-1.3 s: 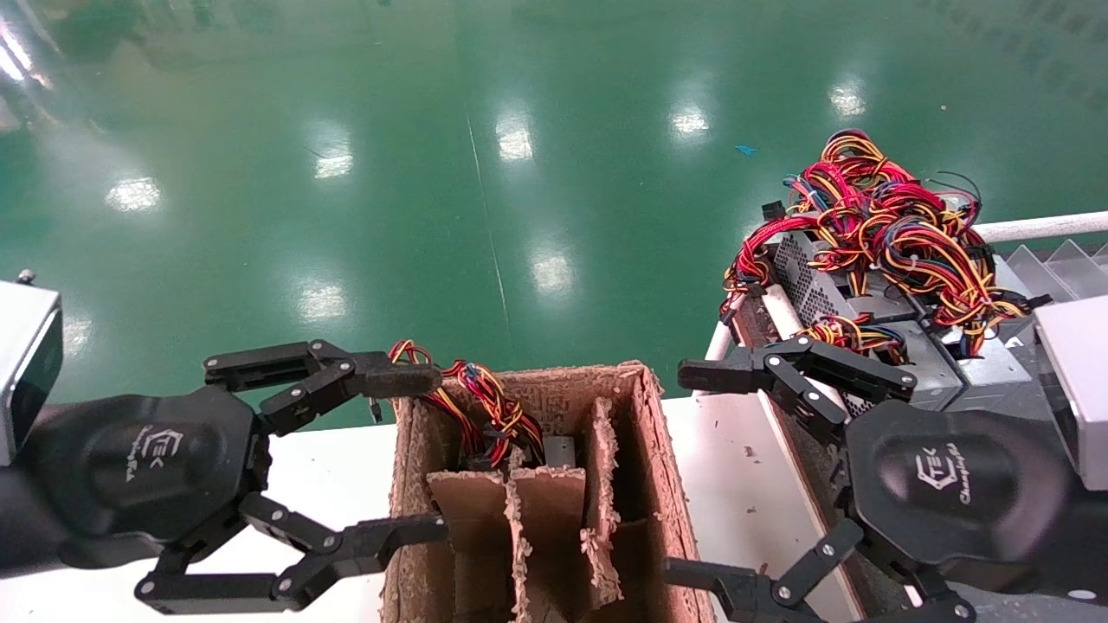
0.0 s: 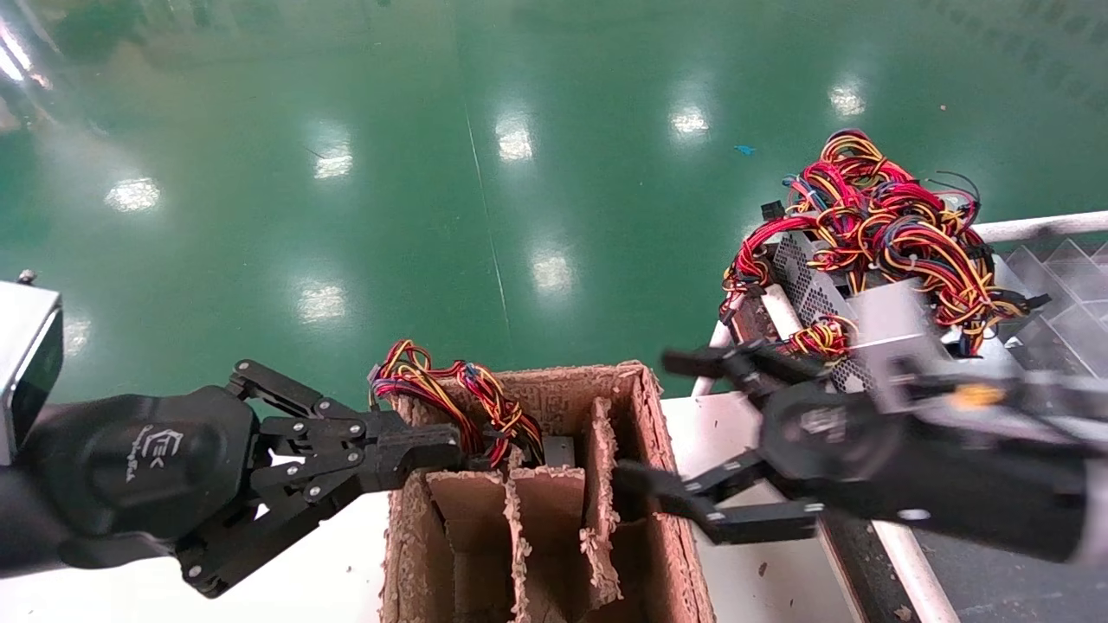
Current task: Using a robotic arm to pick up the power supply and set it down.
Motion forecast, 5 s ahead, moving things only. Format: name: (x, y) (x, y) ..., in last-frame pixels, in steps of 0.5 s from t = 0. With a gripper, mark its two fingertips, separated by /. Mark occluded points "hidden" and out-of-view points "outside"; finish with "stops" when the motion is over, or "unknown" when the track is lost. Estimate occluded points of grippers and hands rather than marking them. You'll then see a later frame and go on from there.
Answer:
grey power supply with colored wires: (537, 474) (537, 474) (537, 474) (537, 474) (541, 469) (561, 409) (708, 164) (1051, 102) hidden hidden (1031, 377)
robot's left gripper: (460, 451)/(460, 441) (460, 453)/(460, 440) (456, 477)/(456, 418) (440, 522)/(442, 384) (423, 551)/(428, 367) stops
robot's right gripper: (608, 480)/(640, 389) (525, 481)/(565, 413) (483, 467)/(522, 412) (472, 441)/(500, 409) (483, 418)/(496, 403) (529, 302)/(541, 289) outside outside outside outside (1052, 253)/(1071, 245)

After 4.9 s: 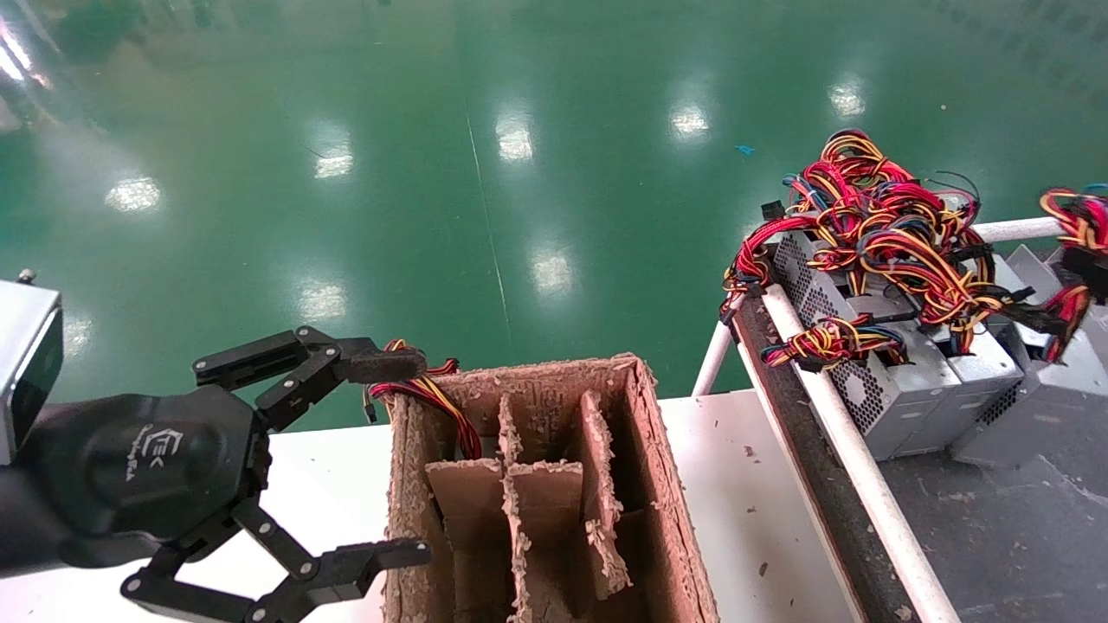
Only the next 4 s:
grey power supply with colored wires: (1035, 381) (1014, 363) stops
robot's right gripper: (1066, 257)/(1086, 249) (1027, 242)/(1046, 233) (1010, 252)/(1041, 236) (914, 282)/(960, 246) (822, 331)/(866, 269) (743, 405)/(774, 313) (679, 531)/(693, 389) (663, 587)/(670, 421) (667, 572)/(676, 413)

